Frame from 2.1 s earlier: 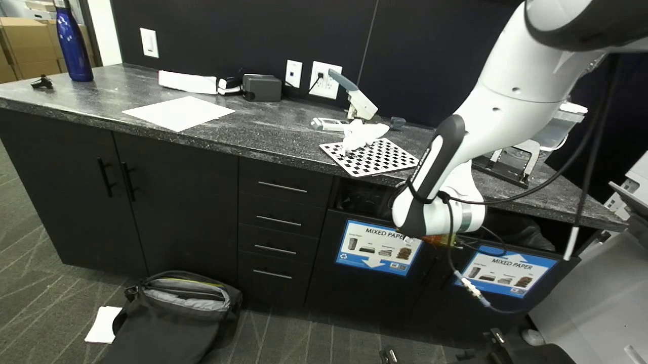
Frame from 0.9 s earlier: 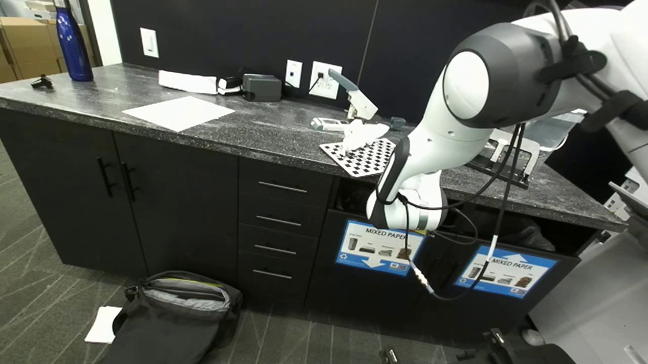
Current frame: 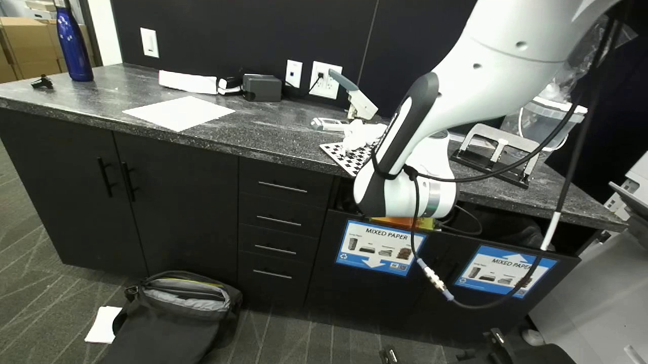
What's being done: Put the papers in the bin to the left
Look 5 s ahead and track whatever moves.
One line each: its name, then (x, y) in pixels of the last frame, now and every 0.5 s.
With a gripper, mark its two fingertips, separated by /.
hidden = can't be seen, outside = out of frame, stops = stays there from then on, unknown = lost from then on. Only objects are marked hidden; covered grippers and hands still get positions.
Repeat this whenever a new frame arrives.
crumpled white paper: (355, 136) (355, 136) (355, 136) (355, 136) (356, 138) (358, 141) (358, 147) (363, 169) (382, 199) (396, 216) (407, 231)
gripper: (391, 224)/(362, 219) (384, 194)/(351, 189) (377, 132)/(345, 120) (377, 150)/(349, 140) (368, 152)/(342, 143) (363, 152)/(352, 150) (358, 154)/(356, 153) (361, 179)/(359, 179) (387, 217)/(385, 218) (405, 241)/(403, 241) (404, 234)/(402, 234)

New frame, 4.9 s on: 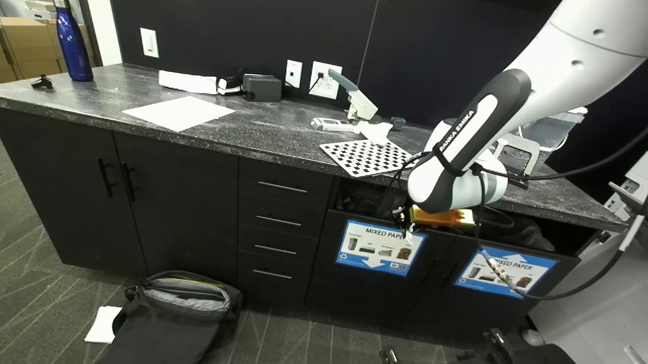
gripper: (405, 235)/(403, 235) (400, 214)/(398, 214) (399, 217)/(390, 215) (407, 212)/(384, 210) (421, 213)/(392, 211) (423, 198)/(391, 200) (421, 132)/(389, 128) (418, 111)/(389, 103) (405, 127)/(381, 120) (402, 137)/(380, 133) (399, 139)/(378, 136)

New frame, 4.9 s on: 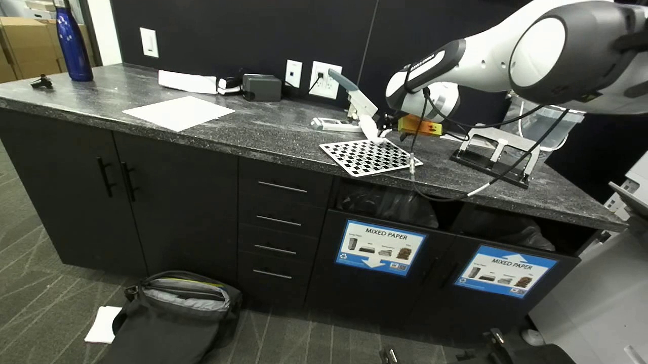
crumpled white paper: (373, 129) (374, 129) (371, 130) (369, 131) (370, 132) (374, 127) (383, 117) (403, 132) (412, 186) (417, 252) hidden
gripper: (401, 139)/(379, 136) (390, 135)/(369, 131) (382, 129)/(362, 125) (377, 138)/(357, 134) (371, 140)/(363, 139) (374, 133)/(373, 133) (387, 119)/(385, 119) (418, 135)/(415, 136) (431, 189)/(428, 189) (432, 265)/(429, 265) (417, 265)/(414, 264)

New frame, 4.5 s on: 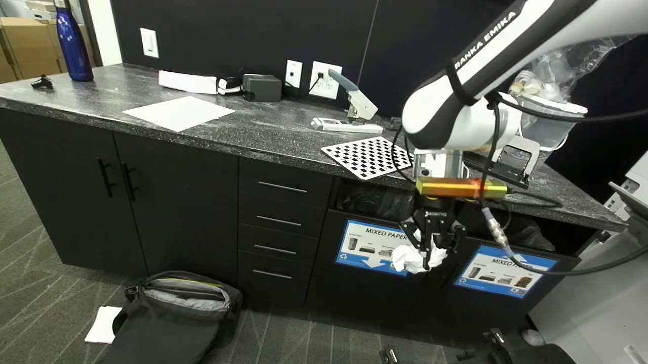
gripper: (432, 267)/(428, 267) (416, 263)/(413, 263) (400, 242)/(397, 241) (388, 220)/(386, 219) (378, 214)/(376, 214) (374, 206)/(372, 205) (374, 207)/(368, 204) (378, 207)/(359, 200) (390, 223)/(364, 218) (396, 234)/(366, 232) (429, 260)/(397, 265)

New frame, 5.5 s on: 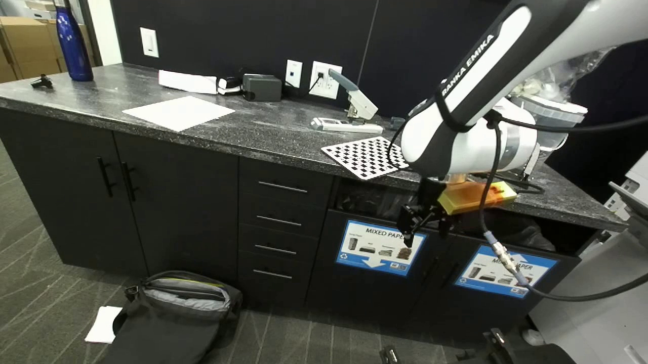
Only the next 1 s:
gripper: (441, 236)/(409, 244) (426, 207)/(392, 211) (421, 162)/(380, 159)

